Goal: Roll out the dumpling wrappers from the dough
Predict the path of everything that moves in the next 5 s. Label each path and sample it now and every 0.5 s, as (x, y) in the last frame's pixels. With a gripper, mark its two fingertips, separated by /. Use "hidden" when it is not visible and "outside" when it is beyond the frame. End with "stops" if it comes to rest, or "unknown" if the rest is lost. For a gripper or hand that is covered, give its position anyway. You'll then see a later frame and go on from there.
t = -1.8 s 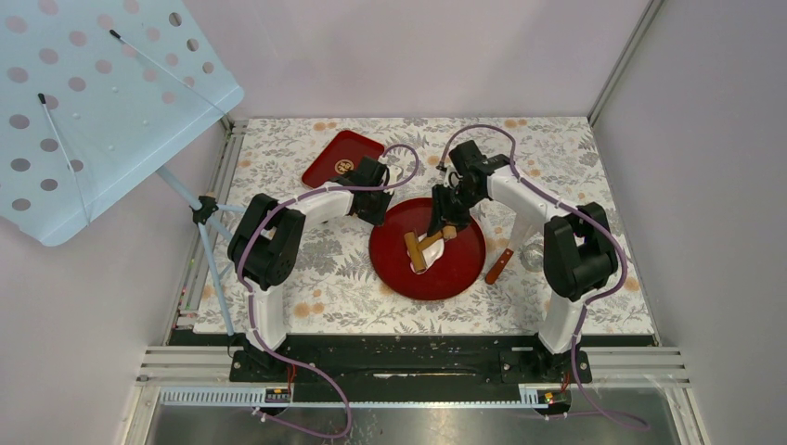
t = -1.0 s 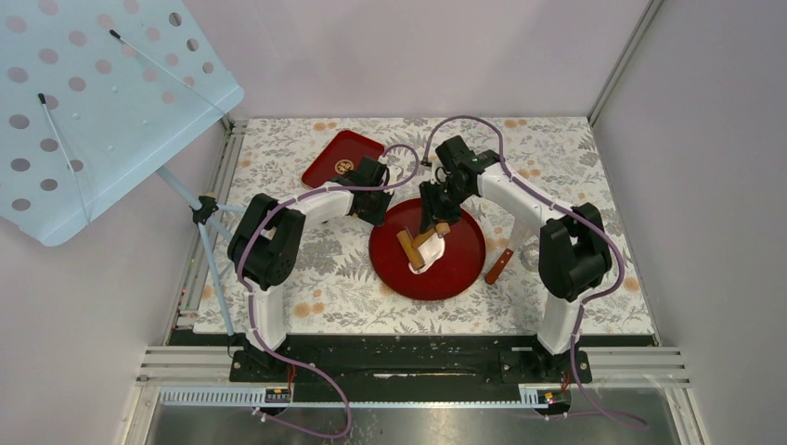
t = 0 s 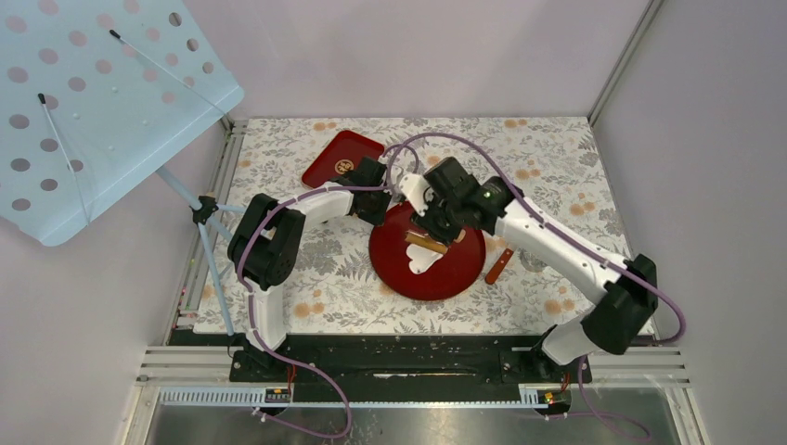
wooden dough roller: (434, 238) (417, 265) (416, 270) (416, 274) (419, 262) (423, 249) (423, 243) (420, 246) (423, 245) (421, 259) (425, 266)
robot's right gripper: (434, 238)/(438, 228) (427, 267)/(427, 256) (423, 276)/(423, 265) (424, 279)/(424, 268) (423, 271)/(424, 261) (424, 258)/(425, 248) (418, 245)/(421, 234) (420, 245)/(423, 234) (423, 246)/(426, 235) (424, 260)/(426, 249) (428, 269)/(429, 259)

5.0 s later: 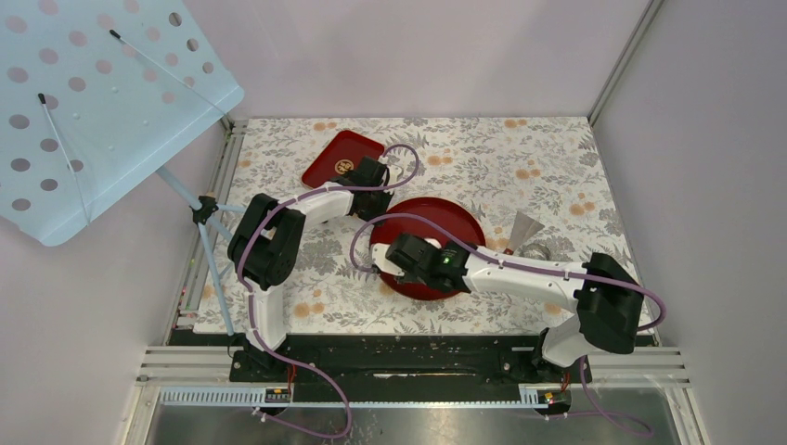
wooden dough roller: (425, 267) (428, 264) (422, 250) (414, 267) (422, 278) (429, 270) (415, 258) (425, 274) (427, 269) (422, 245) (422, 262)
robot's right gripper: (428, 269)/(429, 259) (433, 277)/(434, 266) (409, 245)/(411, 235) (419, 267)/(419, 257) (428, 278)/(427, 267) (441, 277)/(439, 266) (422, 260)/(420, 250) (436, 278)/(434, 269) (443, 279)/(441, 269) (425, 238)/(427, 228) (431, 265)/(431, 255)

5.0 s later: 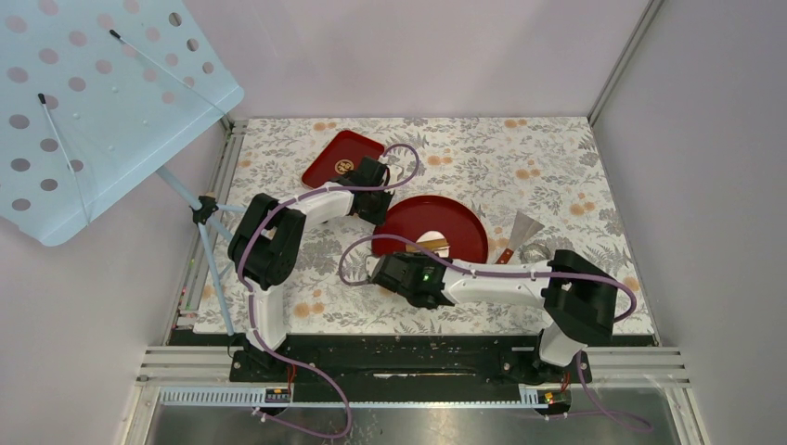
wooden dough roller: (422, 262) (423, 268) (425, 274) (428, 276) (434, 249) (426, 245) (425, 261) (420, 239) (416, 248) (412, 263) (421, 253)
robot's right gripper: (430, 264)/(431, 254) (434, 274)/(434, 264) (436, 280)/(436, 269) (439, 284)/(439, 273) (445, 264)/(447, 253) (434, 257)/(437, 247) (435, 274)/(437, 264) (422, 237)/(425, 227) (419, 253)/(421, 242) (421, 264)/(422, 254) (426, 273)/(427, 262)

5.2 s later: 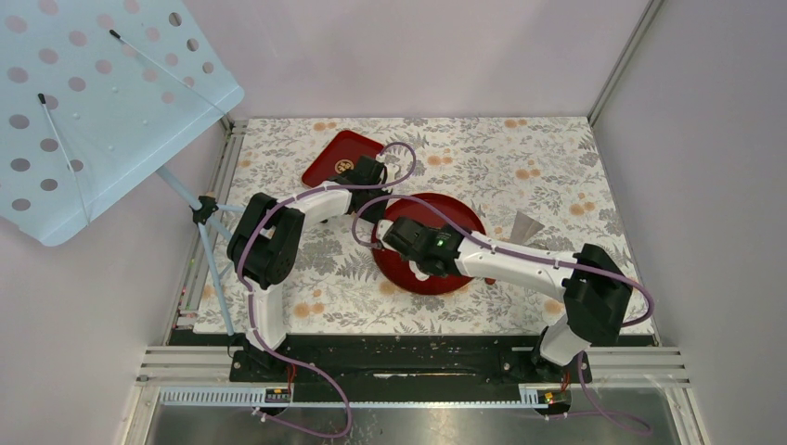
wooden dough roller: (427, 246) (423, 254) (426, 261) (428, 256) (425, 248) (414, 254) (417, 265) (420, 260) (423, 250) (435, 246) (455, 229)
robot's right gripper: (440, 245)/(442, 235) (438, 256)/(440, 246) (440, 265)/(442, 255) (441, 273)/(443, 262) (425, 241)/(428, 231) (423, 257)/(424, 247) (428, 272)/(429, 261) (437, 268)/(438, 257) (440, 250)/(442, 240) (444, 268)/(446, 258) (449, 263)/(452, 252)

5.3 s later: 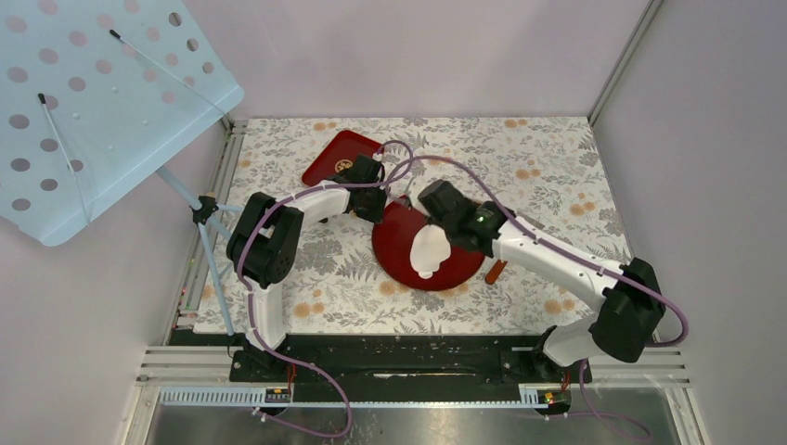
wooden dough roller: (466, 219) (494, 197) (496, 200) (499, 201) (501, 202) stops
robot's right gripper: (464, 214)/(469, 205) (501, 194)/(506, 186) (497, 206)/(502, 197) (495, 219)/(502, 207) (495, 237)/(505, 218) (494, 255)/(509, 229) (526, 250)/(552, 232) (523, 261)/(548, 247) (520, 254)/(546, 241) (520, 267)/(542, 256) (516, 266)/(543, 253)

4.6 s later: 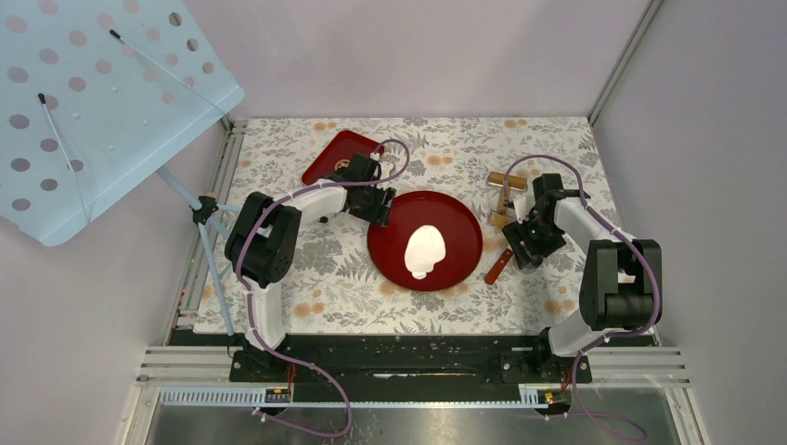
metal ring cutter: (534, 256) (534, 256) (530, 256) (483, 253) (434, 250) (420, 253) stops
robot's left gripper: (370, 218)/(386, 223) (370, 218)/(386, 223) (370, 218)/(386, 223) (370, 218)/(386, 224) (366, 214)/(391, 223) (360, 211)/(386, 218) stops
robot's right gripper: (520, 267)/(541, 256) (516, 266)/(542, 253) (516, 262)/(537, 252) (517, 247)/(539, 235) (431, 258)/(445, 236) (411, 261)/(423, 239) (413, 263)/(424, 241) (412, 263)/(423, 242) (411, 263)/(423, 242) (413, 265)/(427, 238) (415, 258)/(426, 227)

